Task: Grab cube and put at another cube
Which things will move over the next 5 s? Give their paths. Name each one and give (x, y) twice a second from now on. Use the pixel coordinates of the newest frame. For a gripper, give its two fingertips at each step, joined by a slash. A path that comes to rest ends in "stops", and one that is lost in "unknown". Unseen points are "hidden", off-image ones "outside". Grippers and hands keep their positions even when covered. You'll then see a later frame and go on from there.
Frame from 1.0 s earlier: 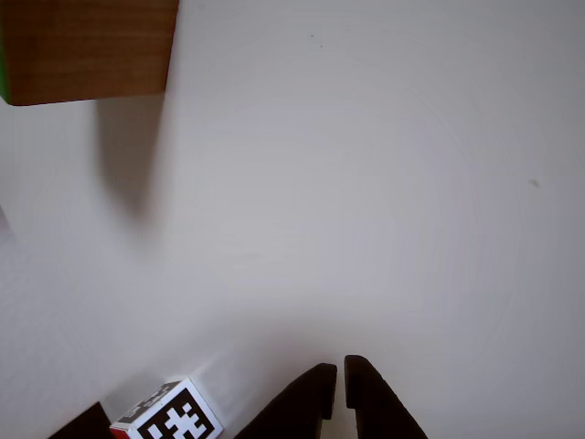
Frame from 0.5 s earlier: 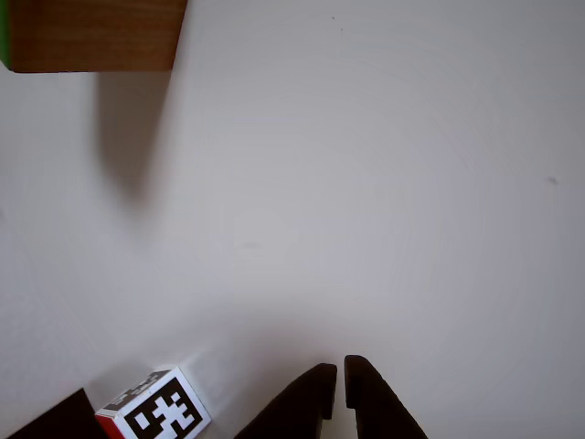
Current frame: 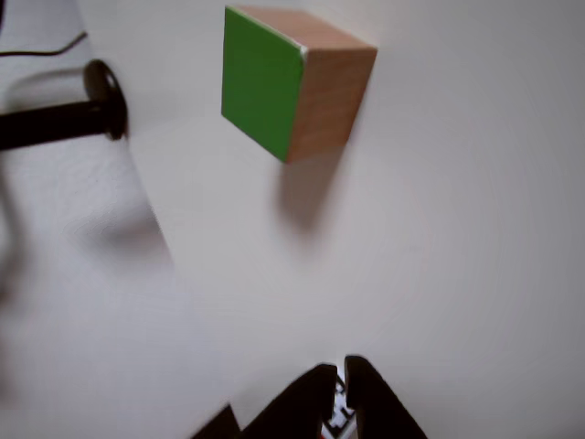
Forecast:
green-topped wooden cube: (294, 80) (264, 168) (252, 260) (239, 333) (230, 373) (239, 375) (249, 376) (250, 377) (250, 377) (245, 348) (296, 373)
robot gripper: (331, 365)/(351, 357) (108, 362)/(353, 351) (55, 376)/(353, 351) (74, 372)/(353, 351) (122, 364)/(353, 351) (127, 362)/(353, 351) (132, 361)/(353, 351) (142, 362)/(353, 351) (142, 362)/(353, 351) (131, 362)/(353, 351) (128, 362)/(352, 352)

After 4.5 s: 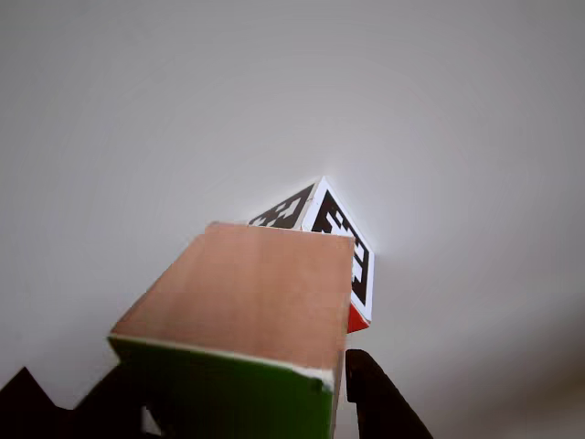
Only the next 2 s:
green-topped wooden cube: (245, 348) (296, 373) (346, 397) (267, 429) hidden
robot gripper: (131, 362)/(353, 351) (128, 362)/(352, 352) (125, 361)/(352, 353) (279, 365)/(351, 356) (331, 366)/(351, 357)

